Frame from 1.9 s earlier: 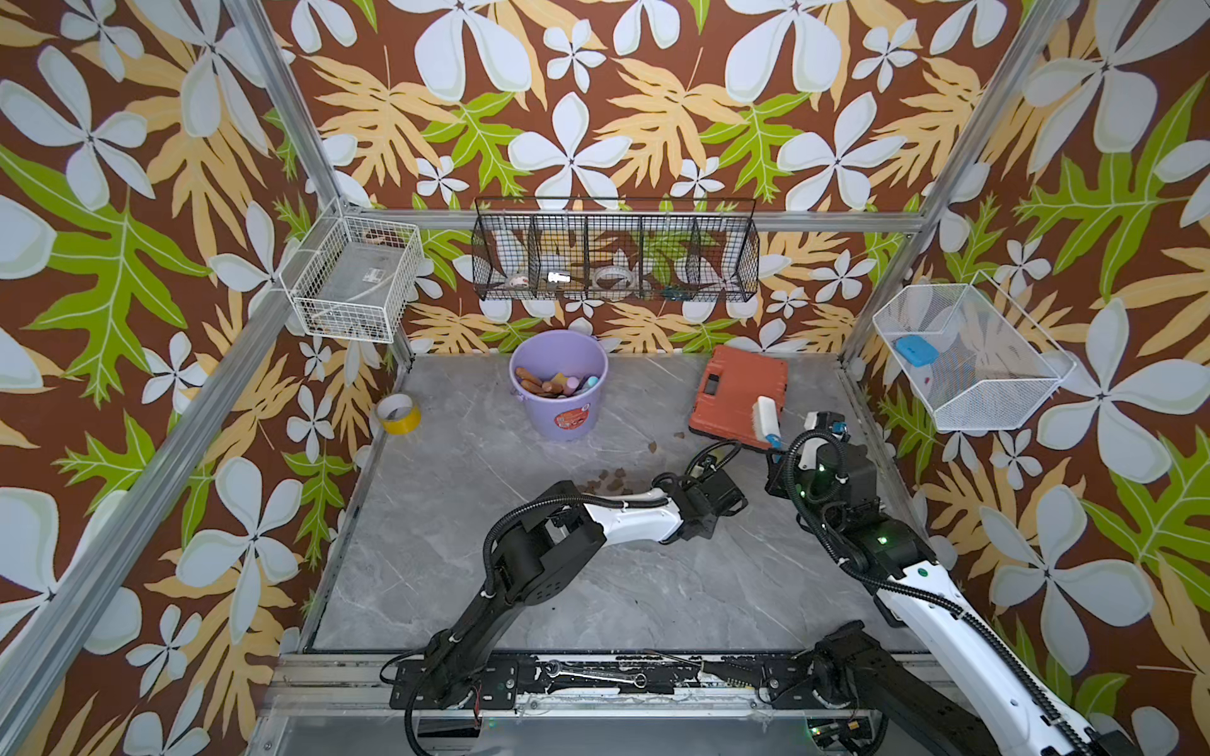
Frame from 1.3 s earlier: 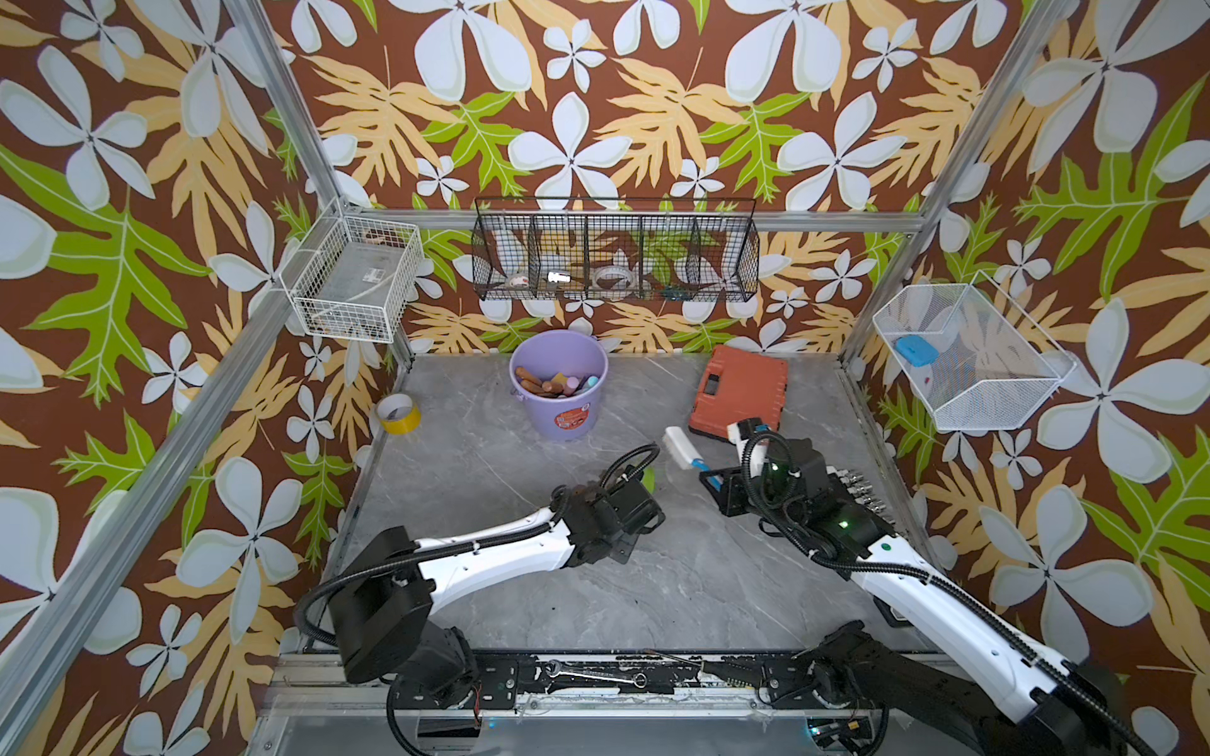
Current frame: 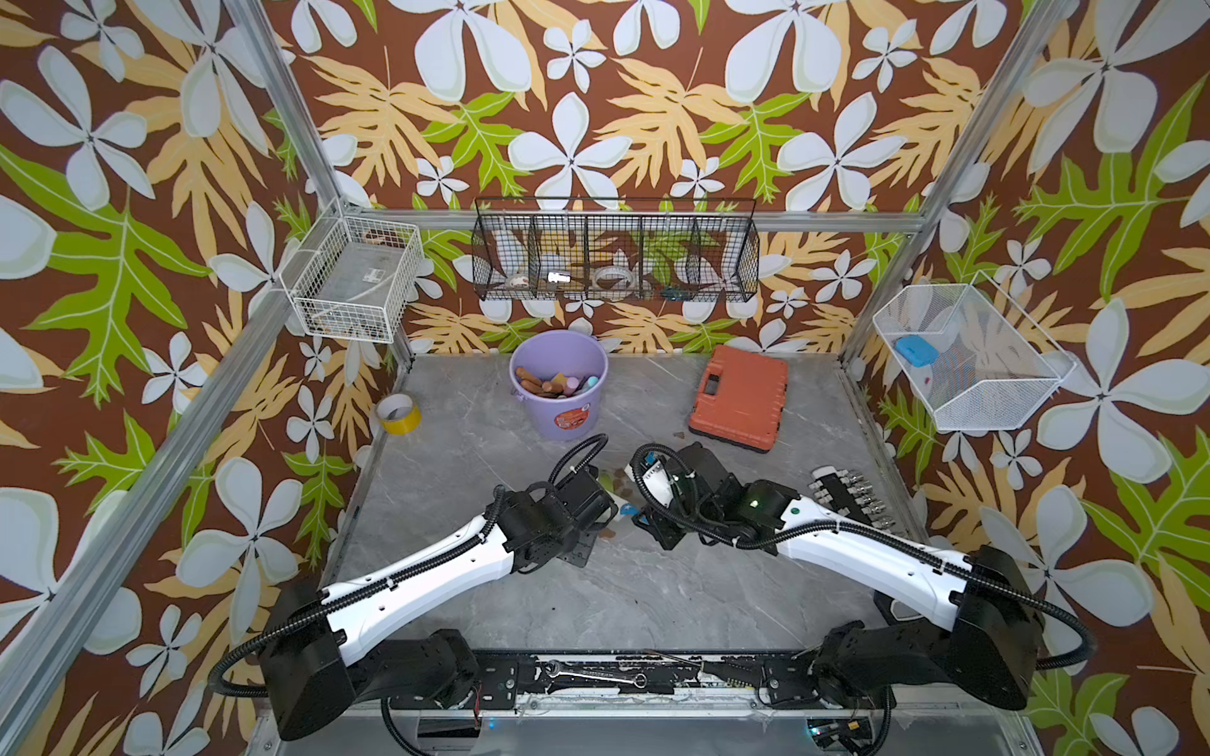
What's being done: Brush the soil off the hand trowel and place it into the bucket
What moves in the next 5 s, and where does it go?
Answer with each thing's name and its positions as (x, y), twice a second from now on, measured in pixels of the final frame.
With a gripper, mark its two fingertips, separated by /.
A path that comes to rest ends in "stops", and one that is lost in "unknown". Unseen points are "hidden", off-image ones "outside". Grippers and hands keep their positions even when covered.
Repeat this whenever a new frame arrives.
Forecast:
white brush with blue handle: (631, 507) (637, 491) (641, 480) (643, 477) (641, 472) (618, 495) (648, 463) (652, 465) (642, 483) (637, 471) (635, 469)
robot's left gripper: (568, 532)/(580, 537) (568, 529)/(580, 534) (570, 525)/(582, 530) (571, 525)/(584, 530) (568, 527)/(580, 531) (567, 525)/(579, 530) (568, 509)/(577, 506) (588, 504)/(586, 496) stops
robot's right gripper: (636, 521)/(642, 515) (642, 511)/(648, 505) (641, 493)/(647, 487) (648, 492)/(655, 487) (647, 488)/(653, 484) (629, 506)/(634, 501) (671, 459)/(678, 457) (650, 482)/(655, 481) (643, 498)/(648, 497) (647, 485)/(652, 484) (650, 491)/(655, 490)

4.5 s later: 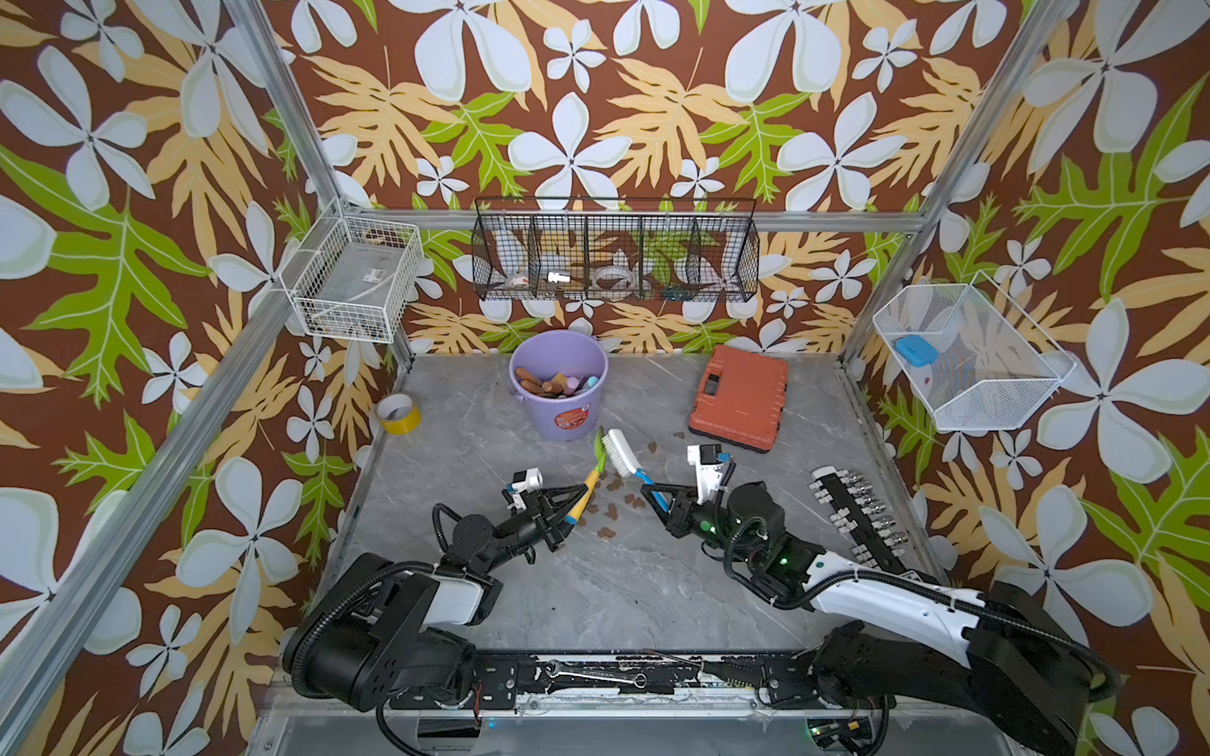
green hand trowel with yellow handle: (590, 482) (590, 481) (590, 481) (591, 464) (597, 386) (565, 367) (555, 360) (558, 367) stops
white brush with blue handle: (637, 471) (634, 469) (632, 467) (635, 464) (660, 461) (677, 454) (686, 452) (703, 474) (714, 493) stops
robot's left gripper: (589, 496)/(585, 487) (590, 495)/(586, 487) (590, 495)/(587, 487) (591, 493)/(588, 485) (598, 410)/(599, 404) (555, 390)/(566, 386) (551, 385)/(577, 377) (535, 408)/(572, 400) (514, 470)/(558, 458) (521, 470)/(565, 460) (524, 471)/(568, 462)
robot's right gripper: (644, 487)/(649, 486) (650, 488)/(655, 488) (640, 509)/(646, 509) (628, 490)/(634, 490) (662, 477)/(668, 477) (684, 468)/(692, 468) (686, 468)/(693, 467) (699, 481)/(707, 481) (722, 512)/(731, 512) (712, 512)/(720, 512) (705, 518)/(725, 518)

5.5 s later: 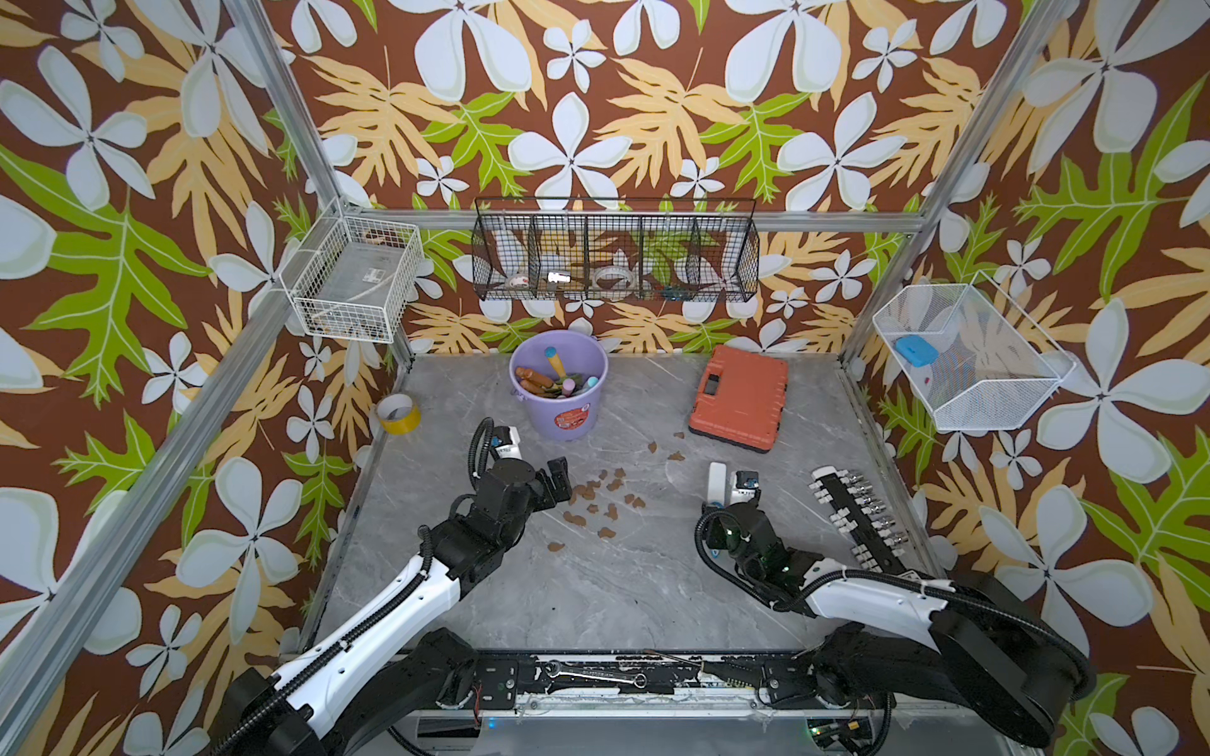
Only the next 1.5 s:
robot's left gripper: (518, 473)/(564, 461) (463, 491)/(513, 478) (430, 478)/(478, 461) (436, 468)/(484, 453)
robot's right gripper: (704, 506)/(735, 507) (718, 445)/(770, 448) (713, 427)/(769, 424) (795, 459)/(847, 472)

